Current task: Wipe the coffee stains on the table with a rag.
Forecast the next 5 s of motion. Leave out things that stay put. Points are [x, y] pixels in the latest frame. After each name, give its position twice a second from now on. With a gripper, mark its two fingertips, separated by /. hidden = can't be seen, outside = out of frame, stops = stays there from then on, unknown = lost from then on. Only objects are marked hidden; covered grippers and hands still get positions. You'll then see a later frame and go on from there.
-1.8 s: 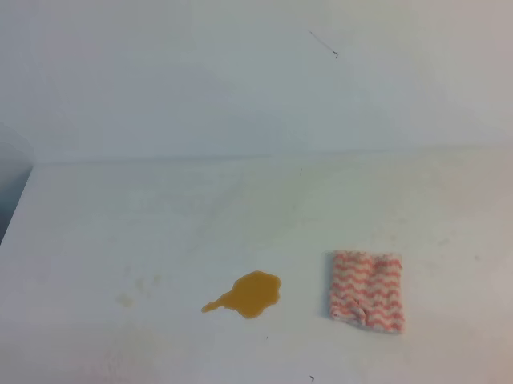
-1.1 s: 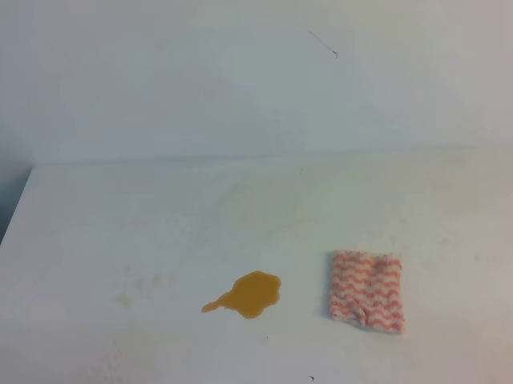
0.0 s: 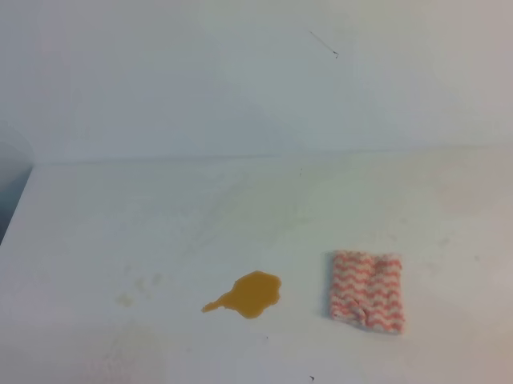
pink and white zigzag rag: [367, 291] [367, 291] [367, 291] [367, 291] [367, 291] [367, 291] [367, 291] [367, 291] [364, 293] [332, 282] [231, 254]
black robot gripper: outside outside outside outside outside [417, 253]/[423, 226] [354, 282]/[368, 258] [336, 300]/[363, 275] [337, 305]/[363, 282] [310, 281]/[333, 263] [215, 251]/[224, 234]

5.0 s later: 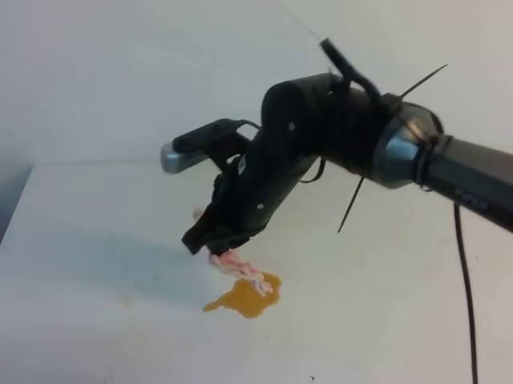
pink and white zigzag rag: [231, 254] [220, 312] [264, 287] [308, 267] [348, 255] [361, 251] [354, 256] stops
black robot gripper: [215, 251]/[224, 234] [202, 333]/[216, 310] [244, 305]/[261, 285] [286, 282]/[305, 265] [326, 266]/[346, 249] [339, 257]/[362, 239] [333, 220]/[358, 202] [364, 156]/[378, 136] [453, 205]/[436, 177] outside outside

